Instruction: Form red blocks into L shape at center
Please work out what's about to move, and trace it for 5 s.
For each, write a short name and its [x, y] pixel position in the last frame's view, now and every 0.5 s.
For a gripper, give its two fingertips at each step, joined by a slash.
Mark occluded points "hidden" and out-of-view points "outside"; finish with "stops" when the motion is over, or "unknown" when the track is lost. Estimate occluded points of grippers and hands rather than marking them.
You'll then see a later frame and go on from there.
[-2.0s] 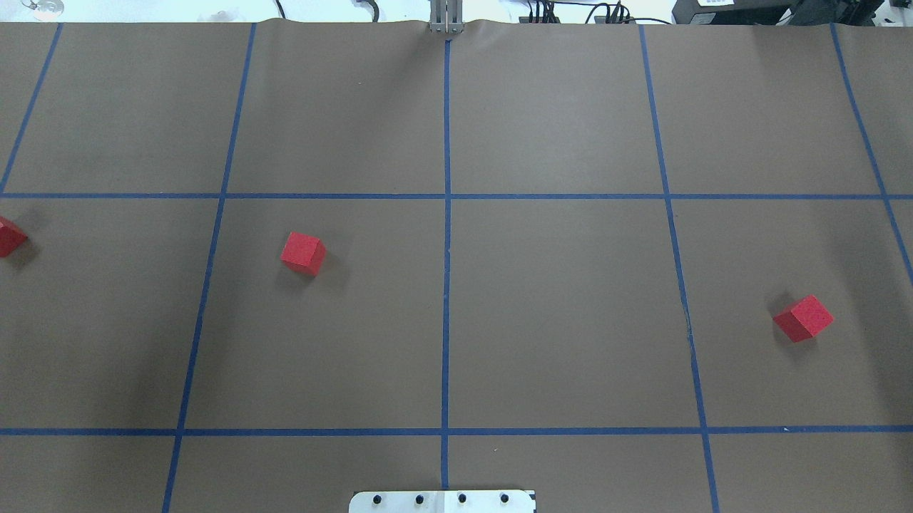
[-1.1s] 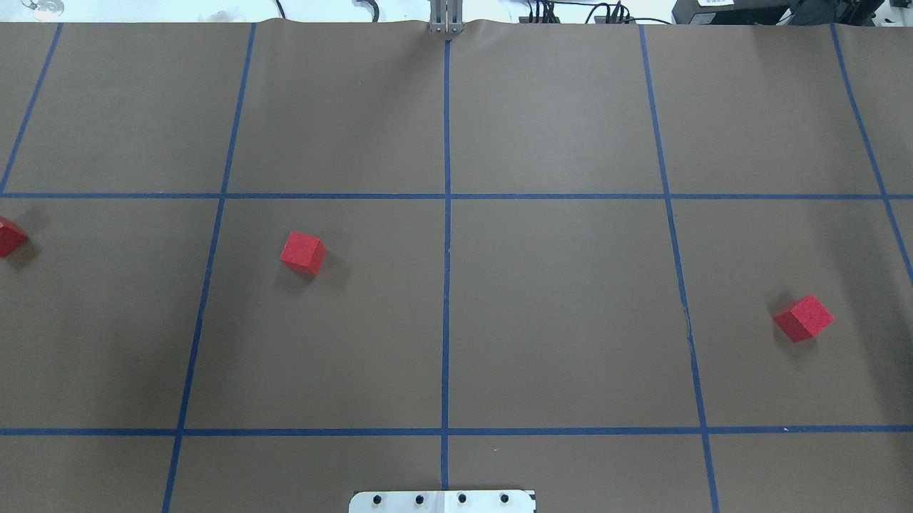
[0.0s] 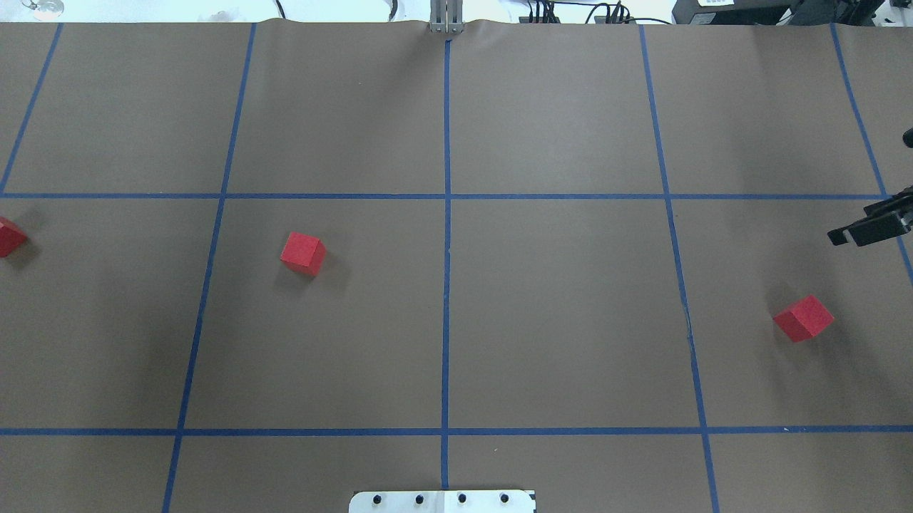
red cube: [803, 318] [803, 318] [803, 318] [802, 318] [797, 316] [768, 305] [656, 262] [574, 274] [481, 292] [442, 301] [444, 303]
robot's right gripper: [832, 238]/[866, 215] [799, 306]/[837, 282] [795, 318]/[835, 292] [796, 325]/[834, 298] [796, 326]/[825, 304] [769, 310]/[790, 293] [650, 262]/[676, 255] [504, 278]/[536, 278] [429, 292]/[461, 294] [428, 299]/[460, 300] [431, 301]/[462, 302]

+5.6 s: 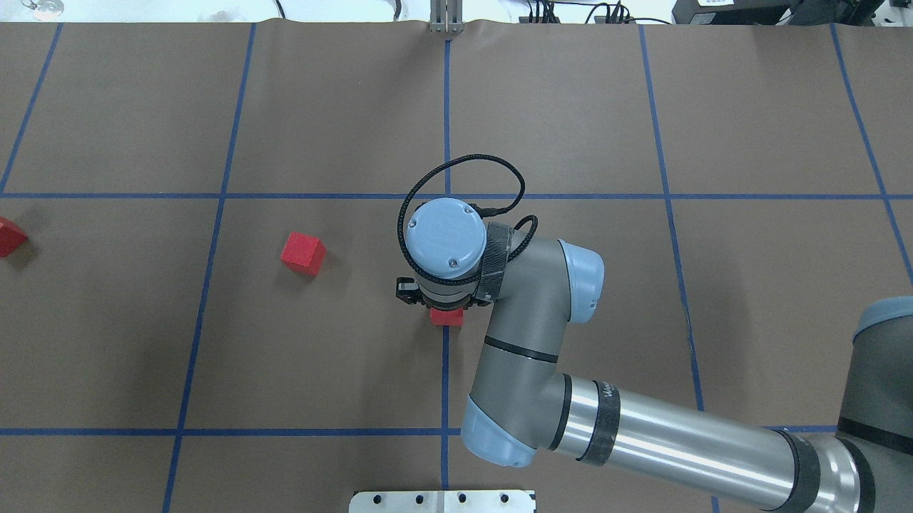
robot's left gripper: outside outside outside outside outside/[21, 136] [163, 156]/[207, 175] [248, 207]/[294, 226] [270, 222]/[318, 237] [276, 240]/[325, 252] [281, 245]/[328, 257] [287, 246]/[328, 256]
robot's right gripper: [431, 305]/[462, 305] [430, 308]/[462, 309] [421, 309]/[468, 309] [429, 263]/[486, 265] [536, 168]/[594, 165] [685, 132]/[741, 116] [827, 144]/[876, 120] [864, 157]/[912, 132] stops

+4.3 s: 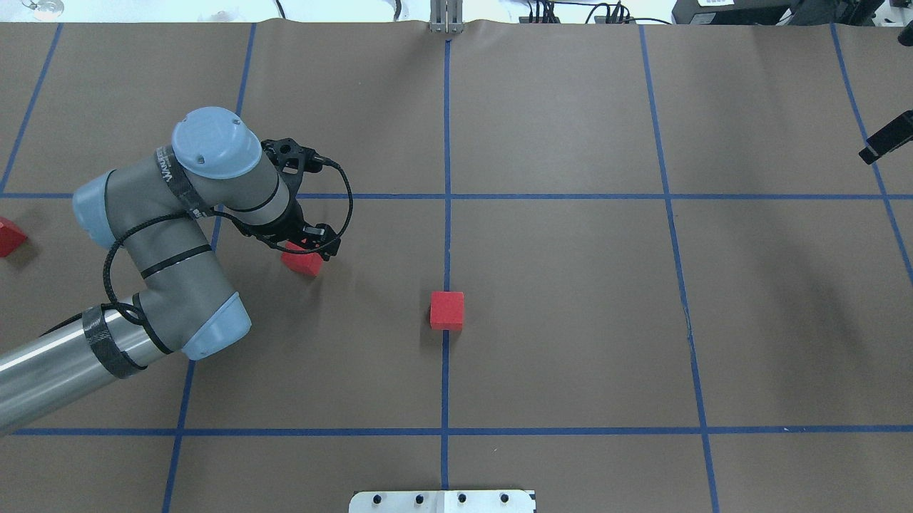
red cube: [302, 254] [302, 254] [306, 253] [342, 246] [377, 240] [412, 236] [433, 258] [439, 269] [443, 276] stops
robot's left gripper: [279, 245]/[328, 256] [287, 246]/[328, 256] [287, 246]/[328, 256] [294, 244]/[322, 251] [332, 226]/[361, 232] [401, 229]/[431, 233] [425, 255]/[455, 259] [430, 266]/[460, 268] [431, 272]/[461, 275] stops
robot's right gripper: [865, 158]/outside [865, 157]/outside [865, 158]/[912, 133] [867, 159]/outside [889, 165]/outside stops

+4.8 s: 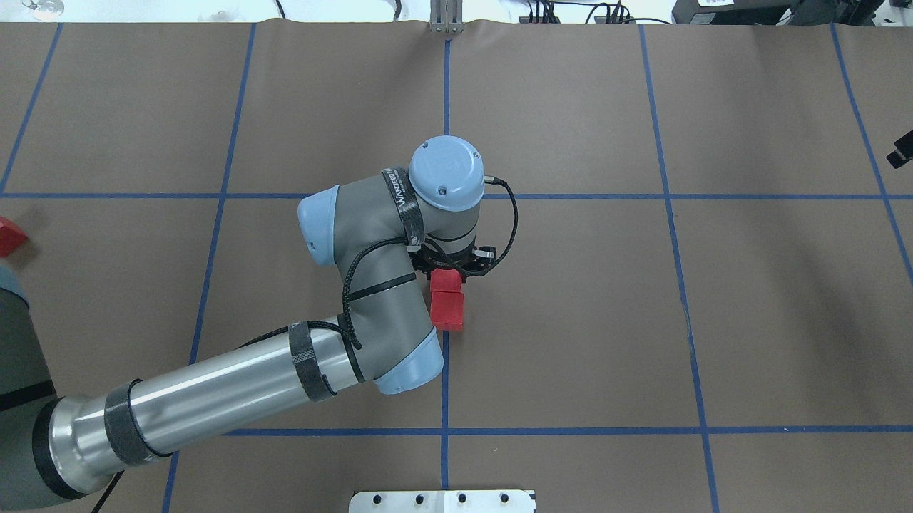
robot's left gripper: [433, 275]/[464, 278] [434, 275]/[464, 278] [433, 275]/[464, 278] [436, 276]/[466, 278] [436, 276]/[466, 278] [437, 276]/[467, 278] [436, 276]/[466, 278] [436, 276]/[466, 278] [435, 277]/[465, 279] [433, 277]/[469, 279] [428, 264]/[482, 267]

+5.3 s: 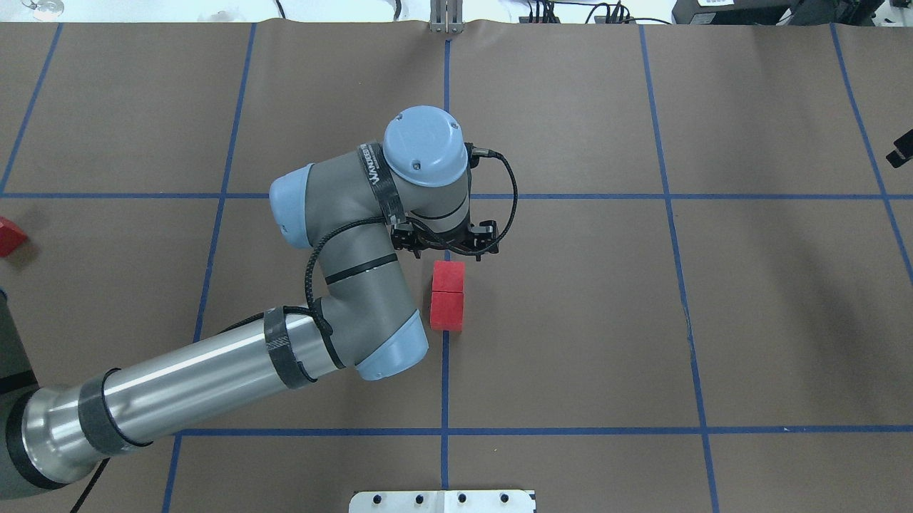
robot's left gripper: [402, 244]/[457, 248] [251, 202]/[301, 217] [91, 178]/[133, 202] outside/[22, 245] outside outside outside outside outside outside outside
robot's right gripper: [896, 161]/outside outside outside outside stops

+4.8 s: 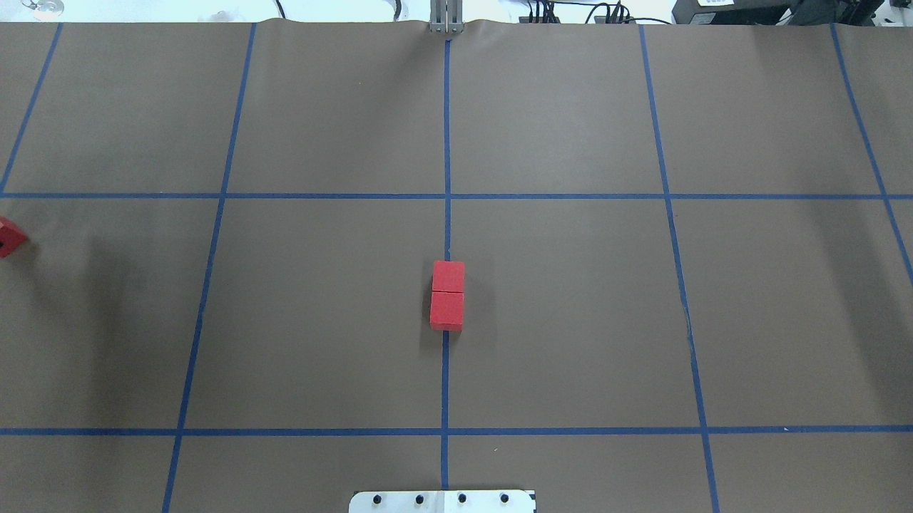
red cube: [6, 237] [6, 237] [11, 230] [48, 183] [90, 142] [165, 146] [255, 177] [318, 195] [356, 220] [380, 244] [401, 266]
robot's left gripper: outside outside/[0, 250] outside/[4, 246] [22, 187]/[37, 204] [70, 132]/[87, 157] [160, 140]/[172, 167] [246, 164]/[250, 193] [323, 186]/[325, 215] [364, 218]/[365, 247] [392, 239]/[393, 268] [407, 257]/[407, 285]

